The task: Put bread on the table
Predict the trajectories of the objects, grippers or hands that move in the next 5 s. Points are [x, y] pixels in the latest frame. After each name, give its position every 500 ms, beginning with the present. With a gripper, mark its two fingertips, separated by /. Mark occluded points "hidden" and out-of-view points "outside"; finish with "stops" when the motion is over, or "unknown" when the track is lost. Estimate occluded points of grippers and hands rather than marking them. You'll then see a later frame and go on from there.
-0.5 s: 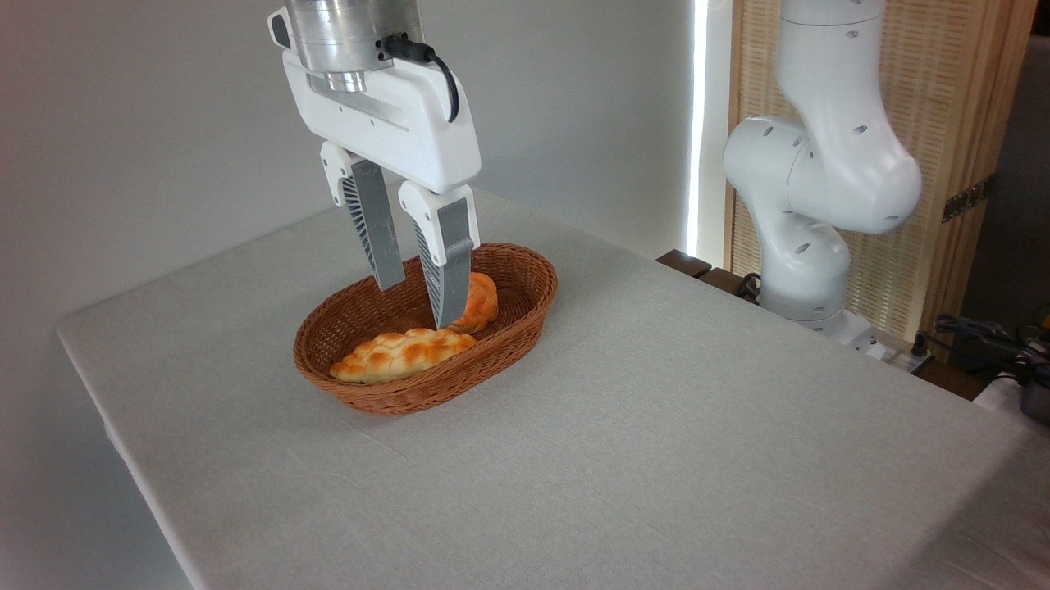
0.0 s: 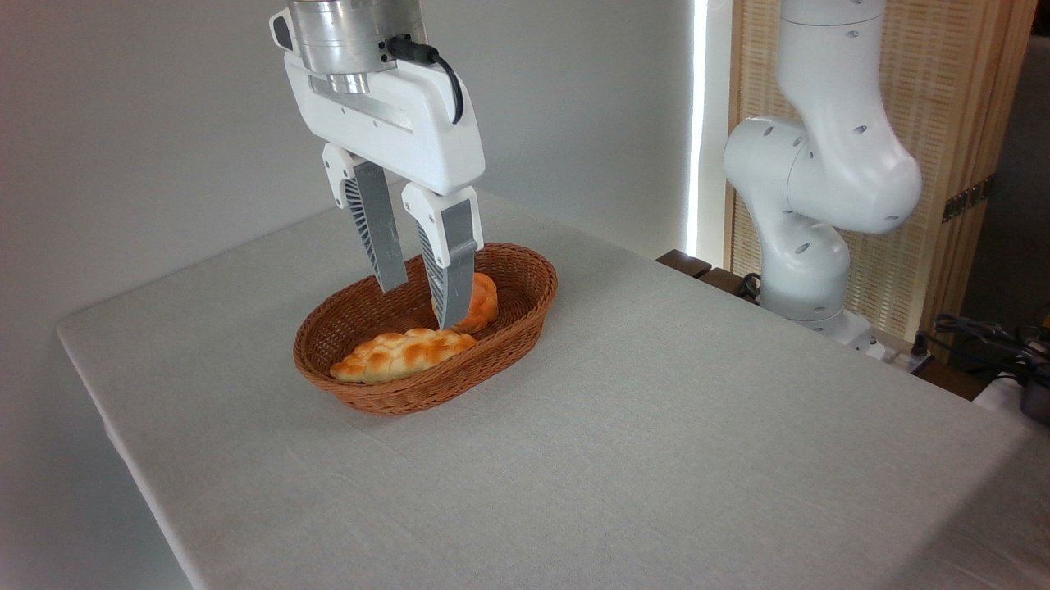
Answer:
round knotted bread roll: [464, 303] [464, 303] [464, 303] [464, 303] [463, 302] [463, 302] [467, 299] [452, 292] [426, 314] [432, 442] [439, 476]
robot gripper: [394, 287]/[451, 326] [403, 284]/[454, 322] [413, 282]/[456, 319] [424, 283]/[461, 317] [438, 290]/[469, 317] [452, 297]/[477, 318] [458, 296]/[479, 310] [446, 288]/[463, 300] [423, 308]/[440, 320] [429, 433]/[448, 448] [430, 456]/[457, 480]

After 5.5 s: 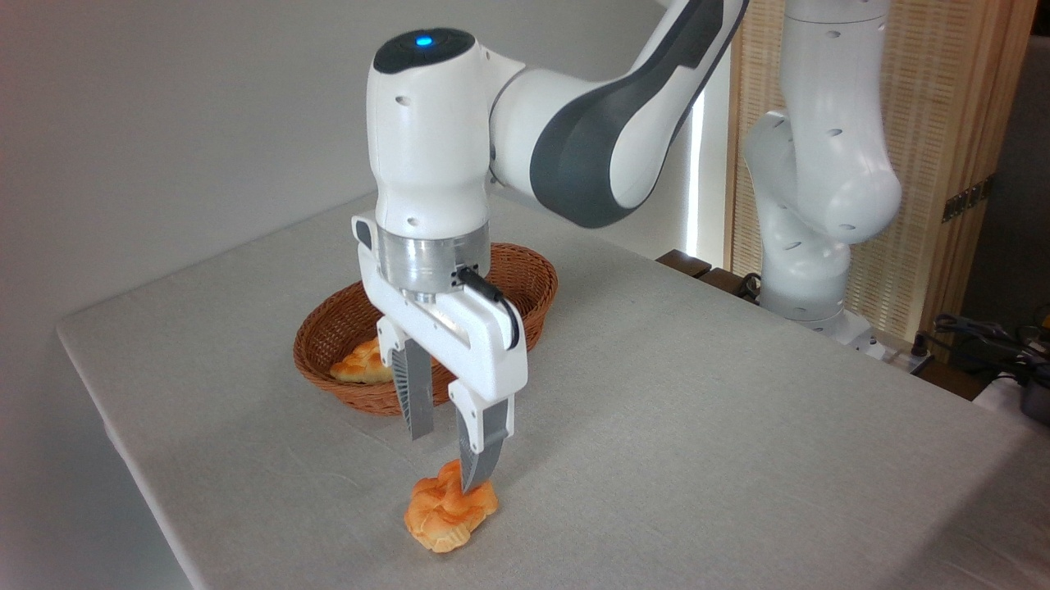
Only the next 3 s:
robot gripper: [422, 436]/[476, 488] [440, 320]/[494, 367] [433, 239]/[494, 280] [405, 261]/[463, 297] [405, 261]/[459, 295] [420, 280]/[479, 316] [420, 284]/[479, 320]

